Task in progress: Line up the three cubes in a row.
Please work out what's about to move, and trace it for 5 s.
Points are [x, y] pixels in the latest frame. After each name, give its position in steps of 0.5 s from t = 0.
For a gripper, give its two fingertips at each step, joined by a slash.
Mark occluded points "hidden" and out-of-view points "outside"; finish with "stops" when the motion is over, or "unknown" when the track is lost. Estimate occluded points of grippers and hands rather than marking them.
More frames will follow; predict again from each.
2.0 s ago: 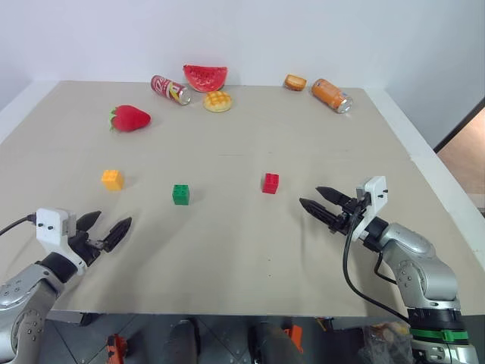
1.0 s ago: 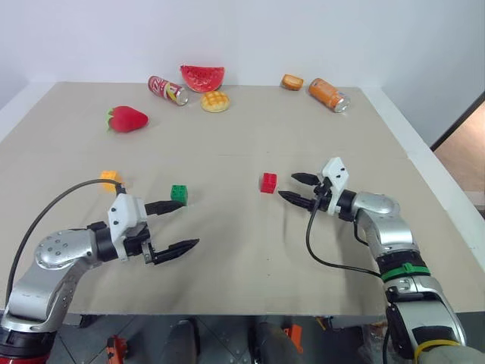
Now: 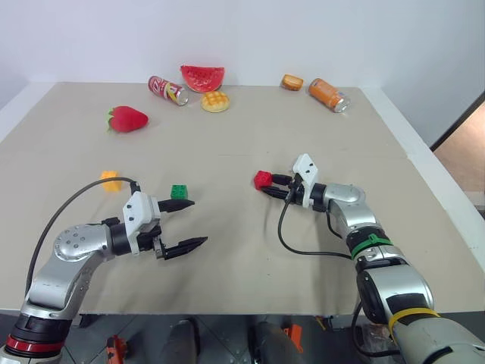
red toy cube: [263, 180] [253, 227] [250, 231] [271, 225] stops
green toy cube: [180, 195] [180, 195] [180, 195] [180, 195] [180, 195] [180, 195] [180, 195] [183, 193] [186, 196] [189, 201] [204, 223]
left gripper: [195, 202]/[208, 237] [180, 202]/[195, 233] [180, 202]/[195, 232] [176, 202]/[191, 231] [175, 201]/[191, 230] [156, 212]/[176, 233] [166, 200]/[190, 216] [170, 189]/[196, 200] [177, 191]/[197, 201] [183, 197]/[199, 208] [202, 217]/[211, 233]
right gripper: [268, 177]/[259, 188] [258, 221]/[252, 237] [255, 224]/[249, 240] [277, 218]/[271, 234] [276, 220]/[269, 252] [296, 186]/[293, 216] [279, 166]/[274, 198] [275, 164]/[269, 195] [275, 164]/[268, 195] [274, 164]/[268, 196] [287, 176]/[281, 208]

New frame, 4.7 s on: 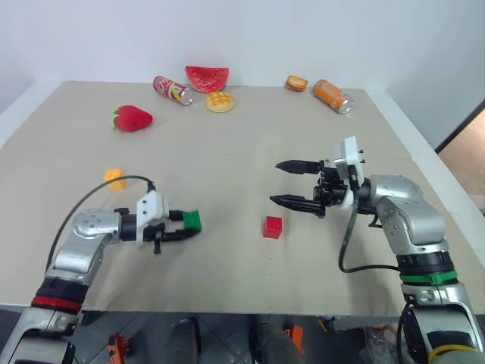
green toy cube: [192, 221] [213, 225] [228, 225] [230, 224] stops
yellow toy cube: [112, 180] [112, 180] [112, 180] [112, 180] [112, 180] [112, 180] [112, 180] [112, 180] [113, 180] [137, 183] [177, 202]
left gripper: [188, 216]/[199, 231] [211, 217]/[219, 235] [227, 216]/[231, 236] [222, 214]/[223, 238] [216, 211]/[215, 240] [166, 210]/[178, 227] [113, 209]/[143, 211] [86, 191]/[120, 193] [101, 181]/[128, 183] [129, 181]/[148, 184] [175, 197]/[187, 210]
right gripper: [275, 166]/[269, 198] [295, 182]/[289, 215] [307, 191]/[300, 223] [304, 189]/[297, 222] [300, 188]/[295, 221] [281, 171]/[272, 205] [257, 154]/[244, 187] [255, 154]/[243, 187] [256, 154]/[244, 187] [259, 175]/[250, 209] [268, 202]/[264, 238]

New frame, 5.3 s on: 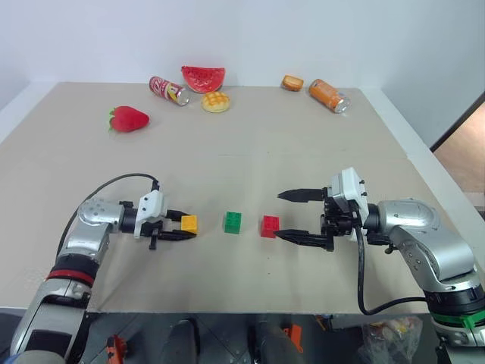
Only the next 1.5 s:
yellow toy cube: [189, 225] [199, 217] stops
left gripper: [191, 217]/[196, 235] [201, 208]/[206, 226] [205, 208]/[211, 227] [193, 206]/[194, 234]

